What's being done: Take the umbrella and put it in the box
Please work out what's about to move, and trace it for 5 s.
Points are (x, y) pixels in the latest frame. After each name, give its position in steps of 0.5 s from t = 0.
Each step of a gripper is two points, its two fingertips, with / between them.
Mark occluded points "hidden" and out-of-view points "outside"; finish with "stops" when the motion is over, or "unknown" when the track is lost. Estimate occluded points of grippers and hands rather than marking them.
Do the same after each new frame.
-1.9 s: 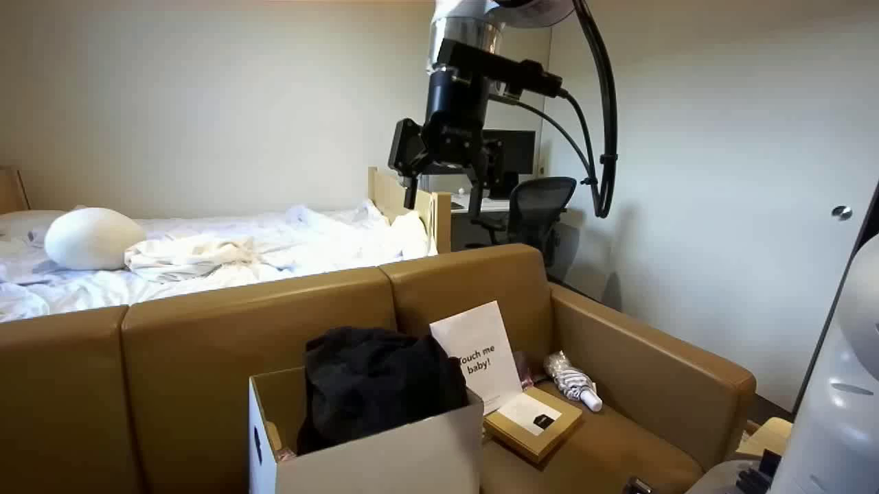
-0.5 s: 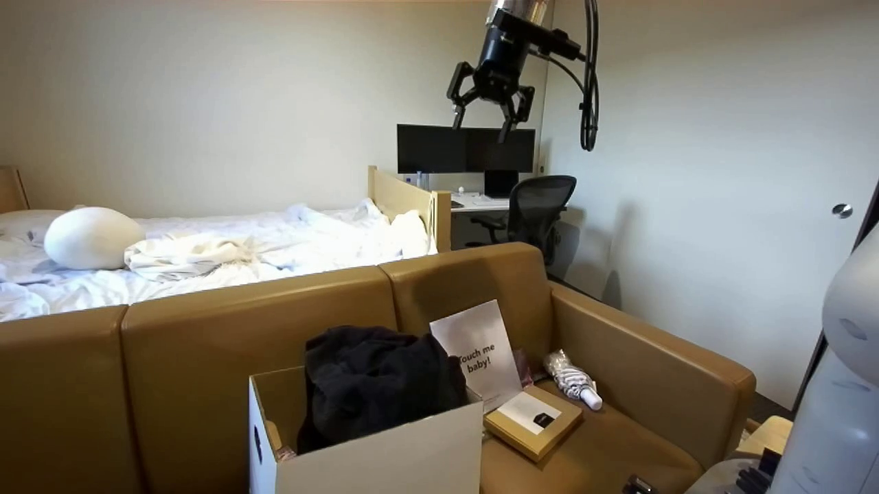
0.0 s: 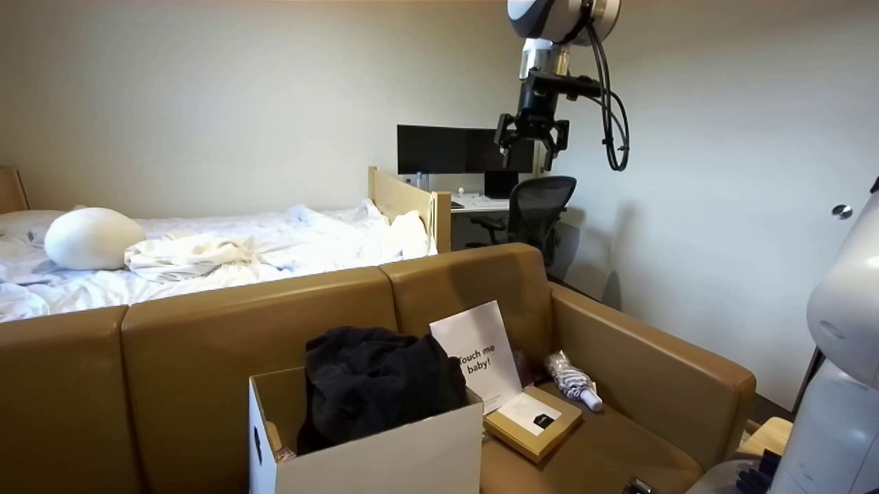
gripper: (546, 171)/(508, 168) (551, 183)/(514, 179) (544, 189)/(509, 185) (558, 207)/(526, 207) (571, 240)/(540, 242) (571, 252)/(540, 253) (571, 277)/(541, 280) (595, 316)/(566, 323) (604, 316)/(576, 325) (589, 326)/(561, 333) (589, 359)/(560, 364)

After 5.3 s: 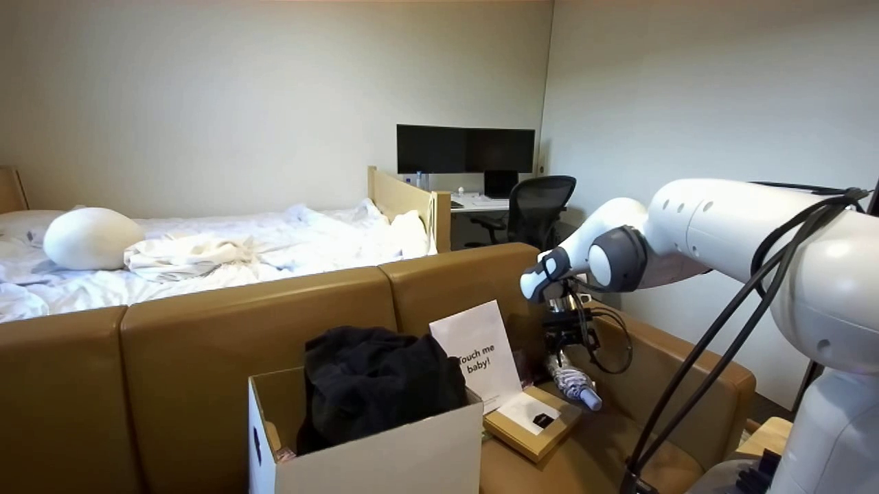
gripper: (593, 363)/(563, 367) (588, 361)/(558, 363) (602, 365)/(573, 366) (606, 379)/(576, 381) (611, 388)/(581, 392) (603, 385)/(573, 387) (606, 391)/(576, 393) (602, 396)/(577, 398) (594, 384)/(569, 382) (594, 371)/(564, 367) (599, 370)/(569, 367)

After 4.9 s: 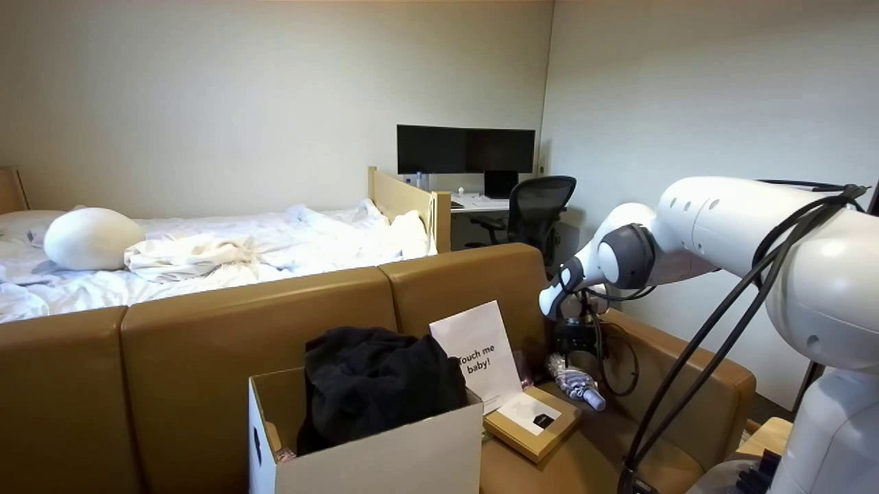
gripper: (599, 370)/(570, 367) (596, 370)/(567, 367) (583, 366)/(555, 361) (604, 376)/(575, 373) (600, 378)/(572, 379) (598, 388)/(569, 388) (595, 391)/(578, 392) (591, 391)/(586, 392) (593, 392)/(590, 392) stops

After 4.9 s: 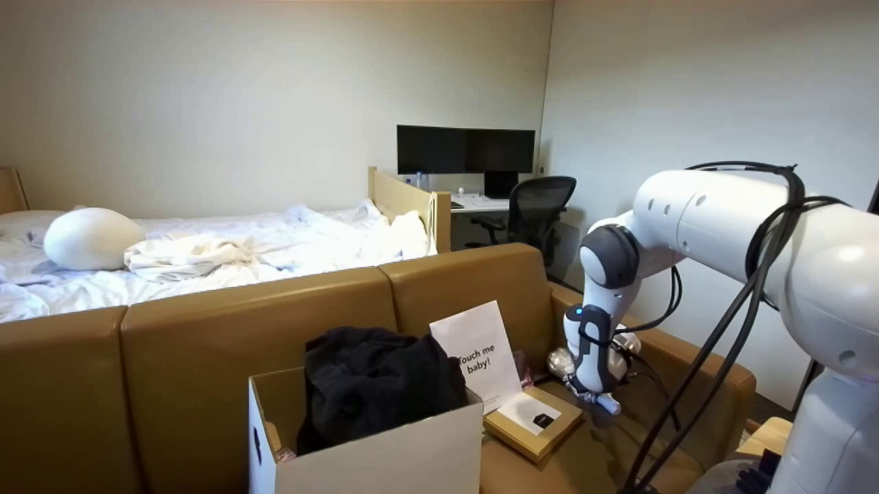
white striped folded umbrella: (582, 380) (590, 369) (603, 357) (607, 344) hidden hidden (459, 295) (454, 275) (496, 247) (514, 241) (493, 273)
gripper: (595, 392)/(592, 392) (603, 380)/(600, 381) (618, 367)/(615, 368) (623, 349)/(619, 350) (598, 337)/(595, 338) (557, 295)/(554, 296) (518, 300)/(516, 302) (477, 282)/(474, 284) (521, 236)/(518, 237) (535, 239)/(532, 240) (511, 276)/(508, 277)

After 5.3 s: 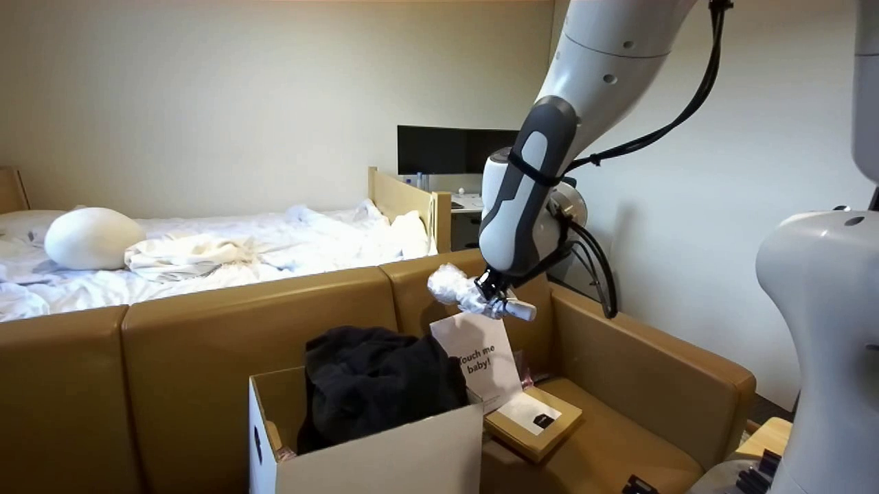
white striped folded umbrella: (478, 295) (453, 306) (428, 318) (395, 329) (349, 347) (348, 378) (327, 455) (324, 465) stops
gripper: (501, 297)/(498, 299) (481, 314)/(479, 316) (477, 320)/(475, 322) (427, 324)/(425, 327) (386, 344)/(384, 347) (382, 367)/(380, 369) (382, 366)/(371, 378) (378, 333)/(351, 350) (416, 291)/(380, 295) (495, 262)/(459, 261) (572, 252)/(539, 262)

